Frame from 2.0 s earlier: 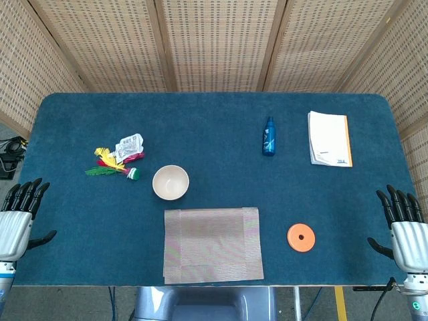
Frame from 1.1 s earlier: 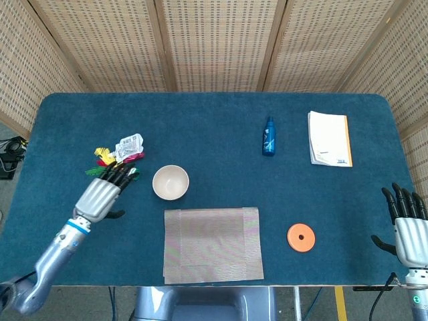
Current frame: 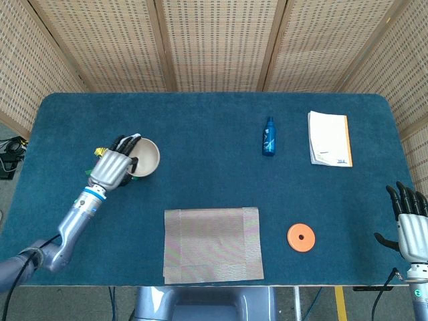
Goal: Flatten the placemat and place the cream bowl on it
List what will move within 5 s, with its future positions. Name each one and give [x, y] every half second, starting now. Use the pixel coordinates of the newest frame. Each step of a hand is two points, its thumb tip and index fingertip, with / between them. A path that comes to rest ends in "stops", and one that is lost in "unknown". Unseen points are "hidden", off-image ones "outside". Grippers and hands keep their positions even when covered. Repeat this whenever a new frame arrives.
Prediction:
cream bowl: [141, 157] [82, 167] [81, 175] stops
brown woven placemat: [213, 245] [213, 245] [213, 245] [213, 245] [213, 245] [213, 245] [213, 245] [215, 243] [215, 241] [215, 240] [213, 234]
left robot hand: [131, 178]/[133, 171] [78, 187]/[77, 182] [94, 196]/[97, 151] [139, 243]/[159, 222] [156, 276]/[179, 265] [159, 280]/[180, 272] [165, 281]/[185, 272] [172, 278]/[189, 270] [175, 274]/[188, 267] [181, 257]/[191, 248] [182, 213]/[189, 204]

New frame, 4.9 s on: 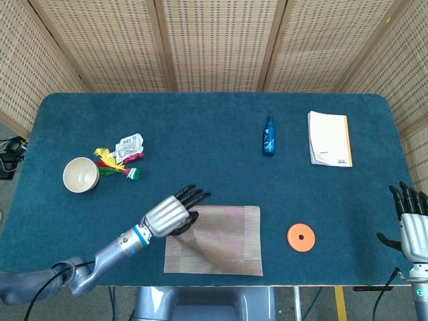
brown woven placemat: [214, 239] [210, 211] [205, 211] [205, 211] [205, 211] [205, 211] [205, 211] [203, 209] [201, 208] [201, 208] [207, 213]
left robot hand: [189, 225]/[197, 216] [154, 165]/[158, 154] [136, 164]/[142, 120] [99, 190]/[96, 142] [78, 208]/[70, 158] [78, 213]/[73, 163] [79, 213]/[74, 163] [79, 213]/[75, 163] stops
right robot hand: [377, 233]/[390, 186] [376, 233]/[389, 186] [370, 233]/[380, 186] [323, 243]/[308, 203] [279, 252]/[252, 224] [255, 254]/[232, 238] [250, 255]/[227, 240] [244, 250]/[222, 234] [245, 249]/[226, 234] [246, 249]/[234, 238] [254, 251]/[248, 244]

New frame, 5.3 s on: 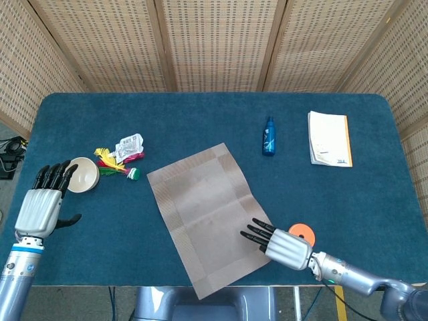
brown woven placemat: [213, 219] [248, 213] [265, 198] [263, 199] [263, 199] [263, 199] [263, 199] [263, 199] [264, 198] [267, 198] [268, 198]
left robot hand: [81, 215]/[78, 165] [79, 214]/[74, 164] [78, 213]/[72, 162] [97, 213]/[101, 166] [141, 214]/[154, 185] [171, 218]/[188, 203] [185, 223]/[203, 212] [189, 223]/[206, 212] [194, 223]/[210, 212] [200, 220]/[213, 213] [201, 221]/[213, 214]
right robot hand: [266, 254]/[260, 247] [292, 205]/[268, 187] [300, 159]/[289, 146] [332, 183]/[323, 146] [340, 211]/[342, 166] [340, 218]/[346, 173] [343, 216]/[349, 171] [344, 214]/[352, 170] stops

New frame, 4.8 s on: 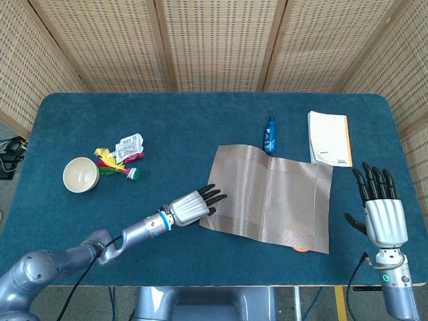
brown woven placemat: [267, 198] [268, 198] [269, 199] [245, 201] [223, 206] [212, 211] [205, 215] [199, 218] [196, 221] stops
left robot hand: [200, 220]/[212, 213] [204, 221]/[214, 216] [209, 218]/[215, 214] [175, 210]/[182, 204] [151, 220]/[158, 214] [142, 238]/[150, 232] [137, 246]/[145, 239] [132, 252]/[140, 244] [129, 257]/[141, 244] [113, 243]/[130, 219] [80, 207]/[92, 169]

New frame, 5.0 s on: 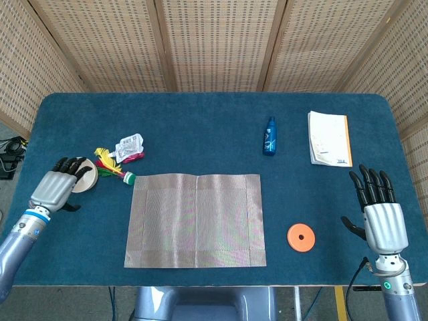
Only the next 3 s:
cream bowl: [80, 175] [80, 175] [83, 173] [99, 171] [153, 187] [177, 210] [192, 216]
left robot hand: [80, 207]/[92, 169] [74, 205]/[79, 178] [76, 193]/[76, 187] [92, 192]/[93, 186] [139, 205]/[142, 200] [161, 224]/[165, 220] [168, 234]/[189, 215]
right robot hand: [342, 217]/[350, 172] [341, 217]/[349, 172] [342, 217]/[350, 171] [342, 217]/[351, 171] [344, 217]/[353, 170] [347, 216]/[358, 170] [348, 216]/[360, 170]

